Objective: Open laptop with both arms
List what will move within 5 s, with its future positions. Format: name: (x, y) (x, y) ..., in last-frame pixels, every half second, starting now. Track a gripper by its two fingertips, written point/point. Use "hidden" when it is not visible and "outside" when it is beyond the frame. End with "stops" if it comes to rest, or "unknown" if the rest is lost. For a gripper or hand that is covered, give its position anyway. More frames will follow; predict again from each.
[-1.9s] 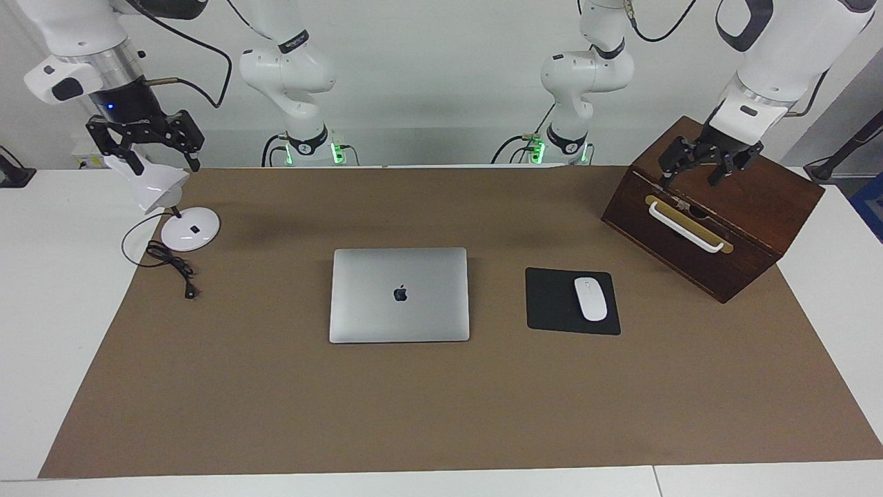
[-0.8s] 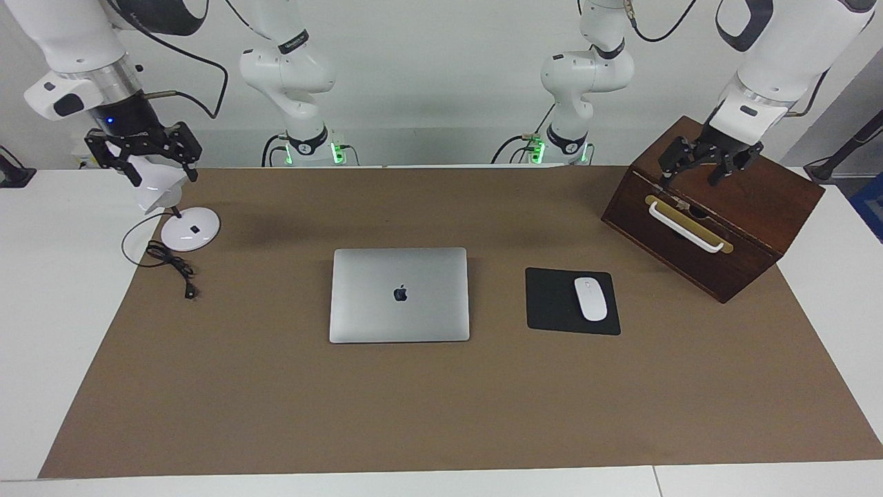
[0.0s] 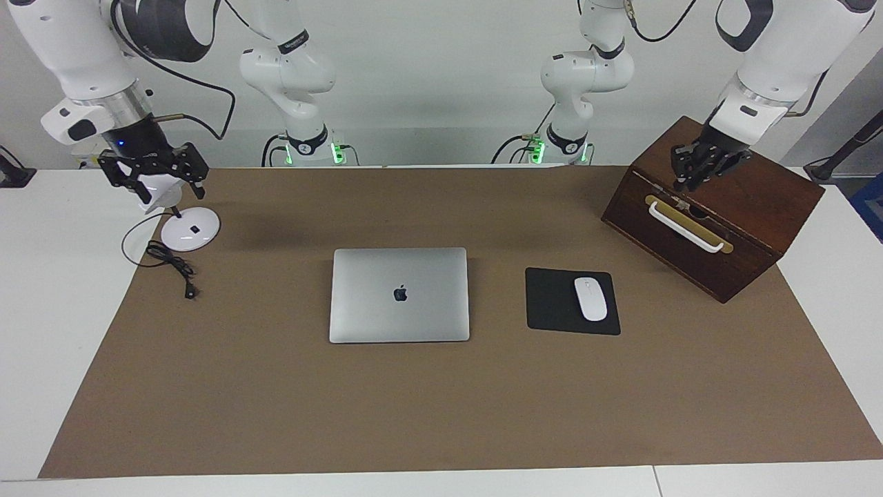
robot's left gripper: (679, 186)/(694, 186) (680, 190)/(681, 190) (647, 209)/(648, 209) (608, 218)/(608, 218) (568, 222)/(568, 222) (536, 225)/(536, 225) (508, 235)/(508, 235) (487, 243)/(487, 243) (473, 237)/(473, 237) (464, 245)/(465, 245) (460, 249)/(460, 249)
robot's right gripper: (150, 200)/(199, 196) (185, 205)/(225, 202) (235, 213)/(270, 208) (279, 217)/(311, 212) (327, 212)/(355, 206) (349, 199)/(370, 189) (371, 200)/(389, 192) (374, 205)/(387, 202) (377, 211)/(390, 211) (383, 219)/(397, 220) (388, 229)/(403, 232)

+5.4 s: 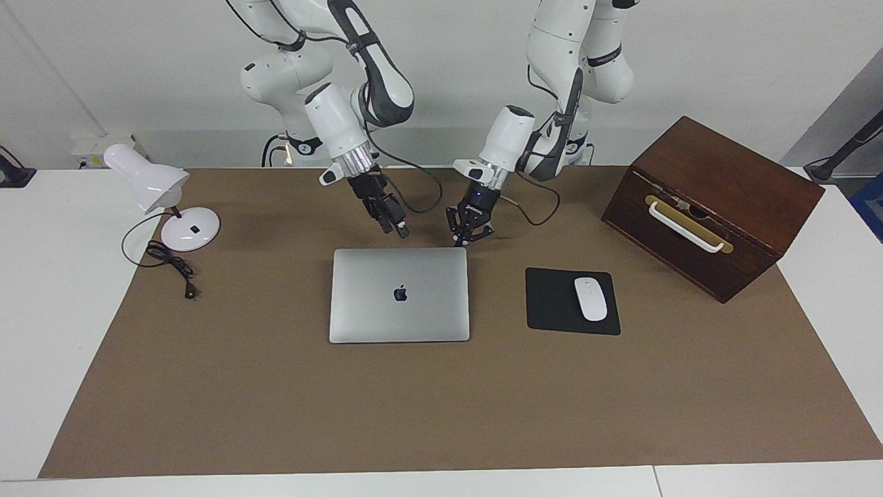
robot's left gripper: (454, 255)/(454, 256) (460, 266)/(460, 266) (461, 275)/(461, 276) stops
robot's right gripper: (390, 235)/(405, 239) (386, 240)/(402, 245) (386, 241)/(401, 246) (388, 243)/(403, 248) (390, 244)/(405, 249) (389, 247)/(404, 254) (393, 252)/(409, 257) (396, 257)/(411, 262) (400, 263)/(415, 267) (397, 273)/(411, 277) (391, 291)/(406, 294)

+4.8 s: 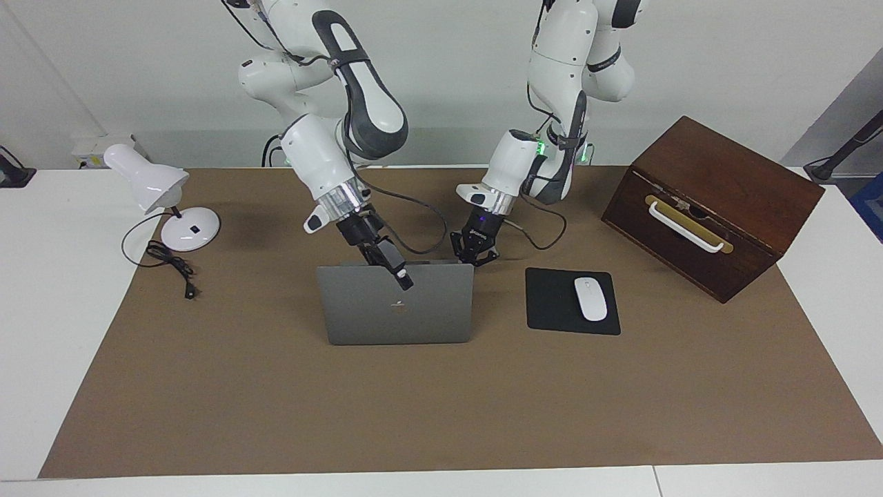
robot's left gripper: (460, 278)/(461, 278) (460, 278)/(461, 278) (460, 278)/(461, 278) (460, 278)/(461, 278) (459, 278)/(459, 278) (454, 275)/(454, 275) (461, 251)/(461, 251) (486, 224)/(486, 224) (565, 210)/(565, 210) (648, 205)/(649, 205) (667, 200)/(691, 203)
robot's right gripper: (393, 284)/(408, 287) (386, 300)/(401, 302) (381, 307)/(396, 308) (380, 311)/(399, 313) (359, 295)/(383, 303) (316, 246)/(349, 254) (229, 207)/(275, 205) (162, 193)/(213, 189) (180, 201)/(228, 199) (192, 198)/(239, 197) (192, 198)/(239, 197)

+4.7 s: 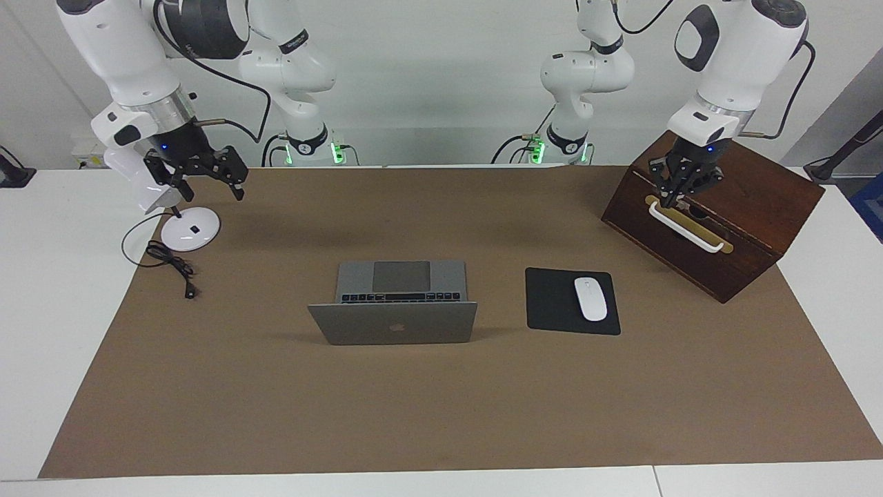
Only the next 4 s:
robot's left gripper: (665, 204)/(666, 204) (667, 197)/(703, 199) (679, 187)/(726, 187) (692, 181)/(740, 182) (686, 200)/(733, 201) (681, 206)/(726, 205) stops

